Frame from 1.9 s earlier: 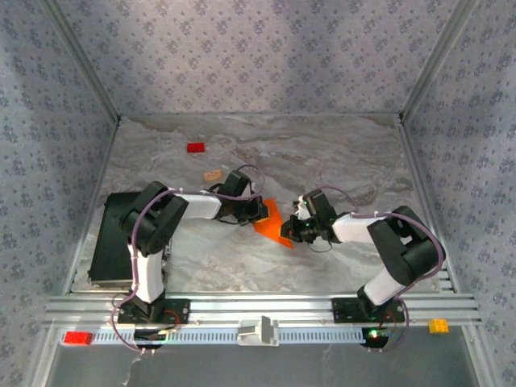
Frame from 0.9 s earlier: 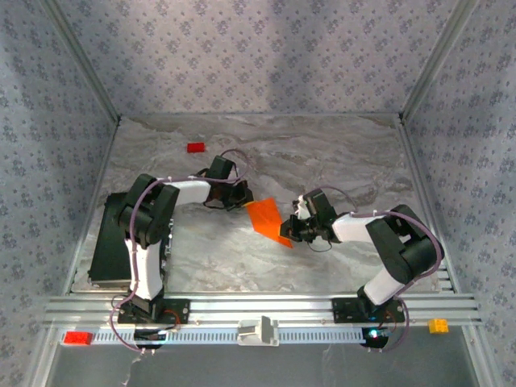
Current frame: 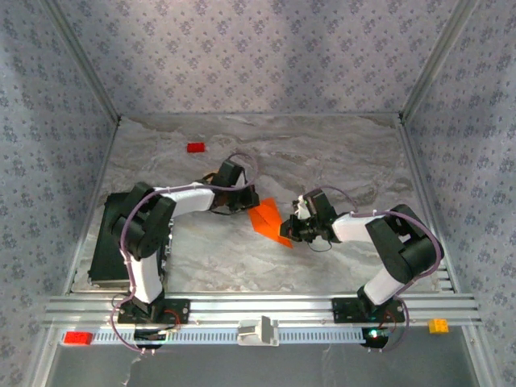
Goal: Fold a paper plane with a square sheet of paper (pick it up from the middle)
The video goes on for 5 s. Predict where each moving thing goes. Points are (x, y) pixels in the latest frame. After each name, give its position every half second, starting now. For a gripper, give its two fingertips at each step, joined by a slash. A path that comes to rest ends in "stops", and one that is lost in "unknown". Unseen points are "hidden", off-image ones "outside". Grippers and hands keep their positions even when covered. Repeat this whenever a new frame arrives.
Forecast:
robot's left gripper: (258, 204)/(258, 204) (266, 213)/(266, 213) (266, 214)/(266, 214) (267, 214)/(267, 214) (267, 215)/(267, 215) (267, 215)/(267, 215) (268, 215)/(268, 215) (278, 218)/(278, 218) (274, 219)/(275, 219) (252, 200)/(252, 200) (260, 198)/(261, 197)
robot's right gripper: (280, 234)/(280, 234) (279, 234)/(280, 234) (270, 226)/(270, 226) (280, 234)/(280, 234) (288, 243)/(288, 243) (291, 243)/(291, 243) (282, 235)/(282, 235) stops

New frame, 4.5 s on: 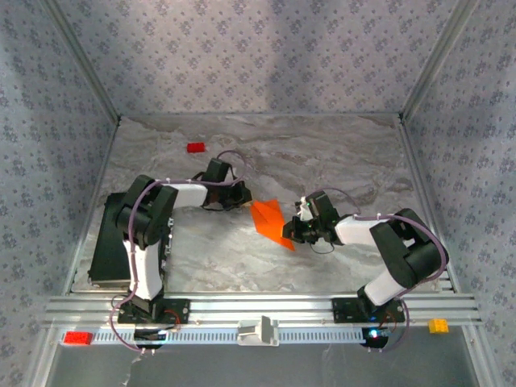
orange folded paper: (271, 222) (271, 222) (272, 223) (272, 223) (272, 223) (272, 223) (273, 223) (273, 223) (273, 223) (275, 223) (289, 209)
robot's left gripper: (252, 200)/(252, 200) (260, 198)/(262, 197) (273, 217)/(274, 217) (273, 217)/(274, 217) (273, 217)/(274, 217) (273, 217)/(273, 217) (273, 217)/(273, 217) (273, 217)/(274, 217) (272, 217)/(275, 216) (269, 215)/(276, 212) (261, 203)/(269, 200)
robot's right gripper: (283, 235)/(283, 235) (283, 235)/(283, 235) (284, 236)/(285, 236) (293, 250)/(301, 254) (292, 251)/(298, 255) (290, 246)/(295, 250) (287, 236)/(292, 240) (288, 236)/(289, 237) (289, 237)/(289, 237) (289, 237)/(289, 237) (301, 227)/(302, 227)

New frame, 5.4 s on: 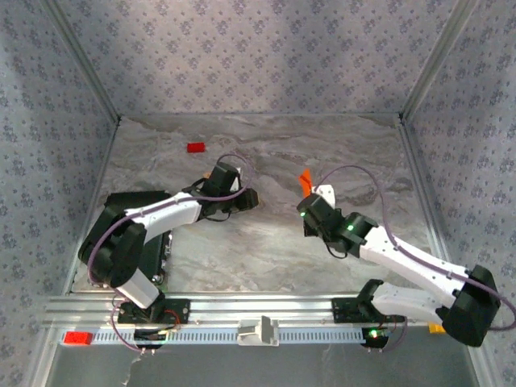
orange folded paper: (306, 189) (297, 205) (287, 218) (284, 220) (287, 220) stops
robot's left gripper: (247, 203)/(256, 200) (233, 204)/(242, 200) (231, 202)/(240, 198) (239, 207)/(245, 205) (244, 208)/(249, 206) (259, 208)/(263, 207) (282, 209)/(284, 208) (282, 214)/(283, 214) stops
robot's right gripper: (316, 215)/(317, 215) (302, 226)/(302, 226) (279, 239)/(287, 233) (287, 229)/(288, 230) (282, 233)/(282, 233) (288, 219)/(289, 221) (307, 224)/(308, 226) (305, 227)/(309, 231) (303, 226)/(306, 228) (304, 223)/(308, 226) (303, 208)/(308, 212)

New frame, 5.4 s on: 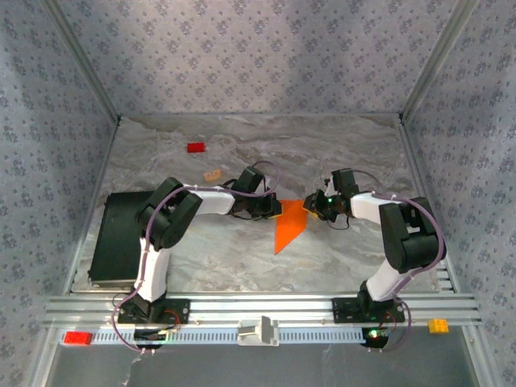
robot's left gripper: (282, 214)/(282, 214) (281, 214)/(282, 214) (281, 214)/(281, 214) (281, 213)/(281, 213) (281, 213)/(281, 213) (281, 213)/(281, 213) (281, 213)/(281, 213) (281, 213)/(281, 213) (279, 214)/(279, 214) (273, 215)/(278, 213) (272, 228)/(273, 227)
robot's right gripper: (304, 207)/(309, 211) (301, 210)/(305, 213) (301, 212)/(306, 215) (302, 217)/(306, 221) (302, 223)/(306, 228) (301, 221)/(305, 225) (298, 212)/(302, 215) (298, 215)/(301, 219) stops

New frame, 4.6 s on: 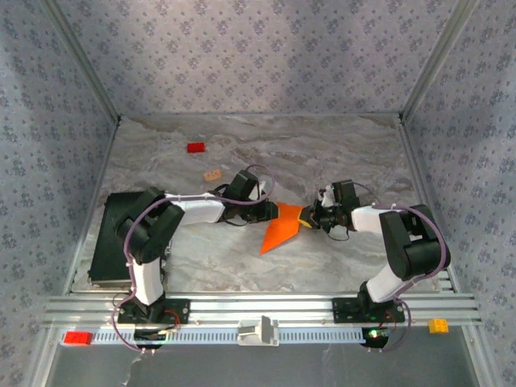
robot's left gripper: (274, 217)/(278, 216) (272, 227)/(273, 227) (273, 226)/(273, 226) (273, 226)/(273, 226) (272, 226)/(274, 225) (271, 229)/(280, 230) (272, 231)/(283, 237) (270, 233)/(277, 239) (271, 234)/(276, 238) stops

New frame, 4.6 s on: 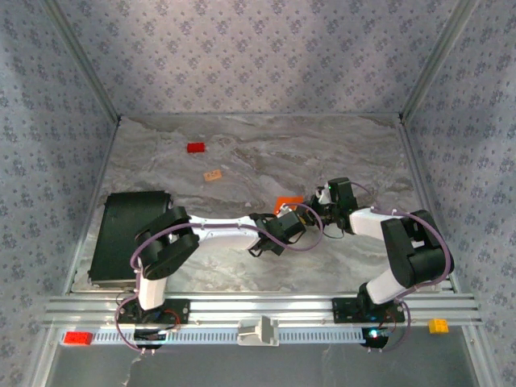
robot's left gripper: (273, 235)/(275, 236) (274, 235)/(275, 236) (277, 237)/(277, 237) (282, 238)/(282, 238) (284, 236)/(284, 236) stops
robot's right gripper: (293, 213)/(293, 214) (293, 213)/(294, 214) (305, 209)/(308, 213) (305, 209)/(308, 213) (302, 213)/(304, 216) (295, 215)/(297, 217) (288, 211)/(289, 212) (285, 212)/(287, 214) stops

